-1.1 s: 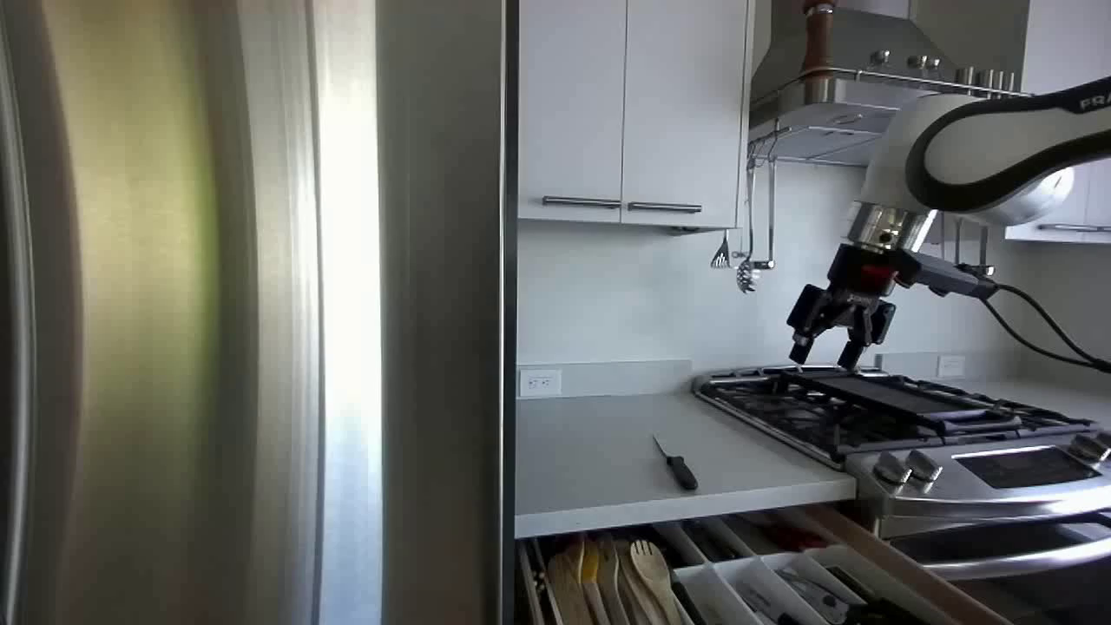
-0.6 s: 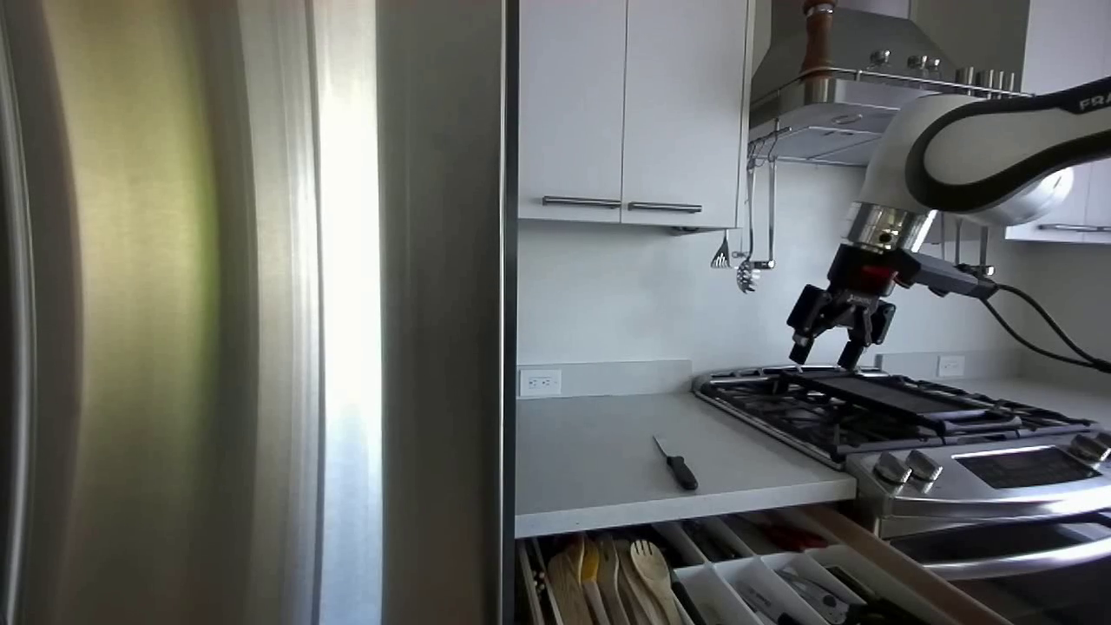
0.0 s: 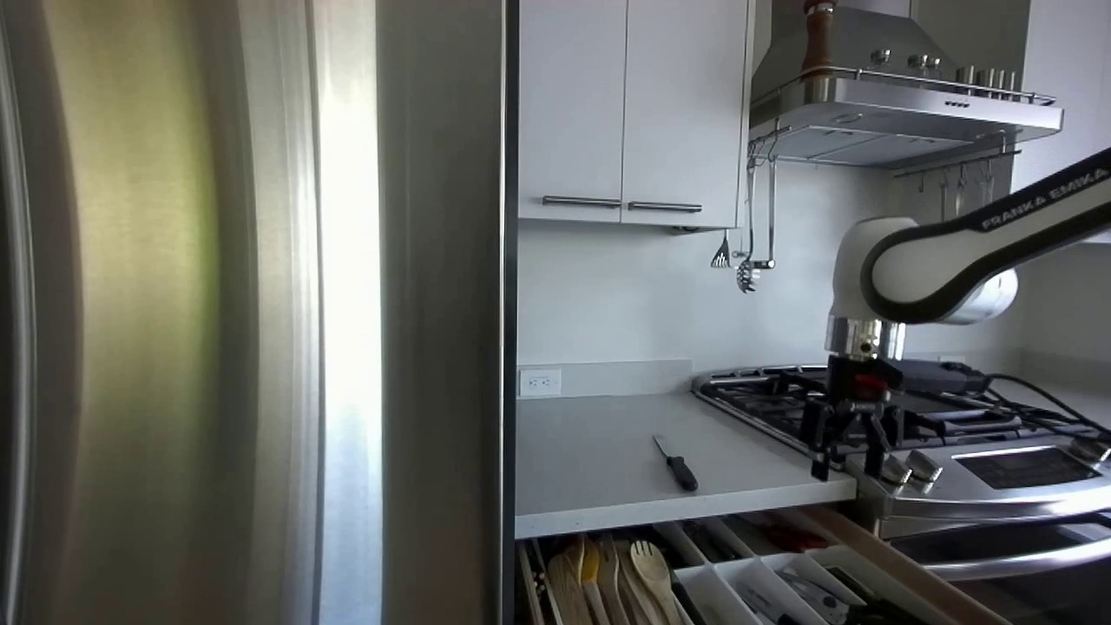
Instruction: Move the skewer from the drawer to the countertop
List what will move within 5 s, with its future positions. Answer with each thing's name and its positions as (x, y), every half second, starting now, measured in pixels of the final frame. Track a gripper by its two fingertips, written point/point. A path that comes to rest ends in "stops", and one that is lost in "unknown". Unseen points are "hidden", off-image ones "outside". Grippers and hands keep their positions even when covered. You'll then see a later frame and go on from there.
metal skewer with ornate head: (776, 613) (776, 613) (776, 613) (776, 613) (776, 613) (776, 613) (776, 613) (775, 613) (770, 605) (767, 558) (764, 511)
gripper: (870, 474)/(822, 477) (863, 555)/(814, 561) (837, 617)/outside (832, 615)/(782, 623) (820, 618)/outside outside outside outside outside (826, 596)/(812, 600) (821, 562)/(809, 566)

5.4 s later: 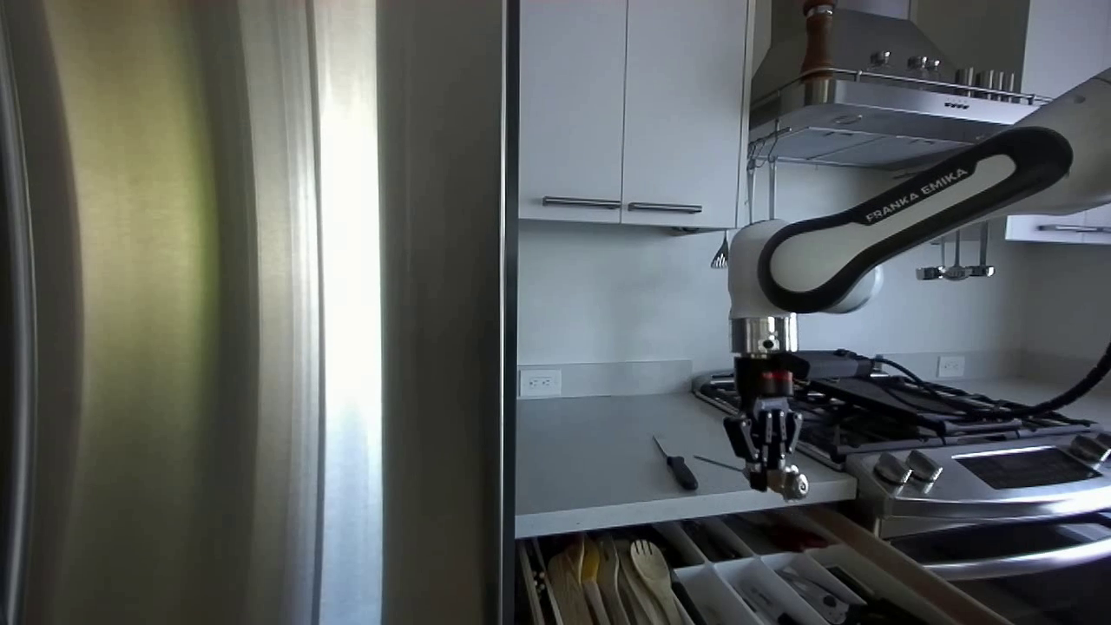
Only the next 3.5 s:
metal skewer with ornate head: (762, 474) (743, 441) (725, 440) (710, 454) stops
gripper: (773, 488)/(762, 491) (747, 435)/(734, 437) (727, 454)/(715, 456) (715, 462)/(702, 463) (711, 462)/(690, 465) (711, 443)/(670, 447) (714, 416)/(672, 422) (770, 401)/(727, 412)

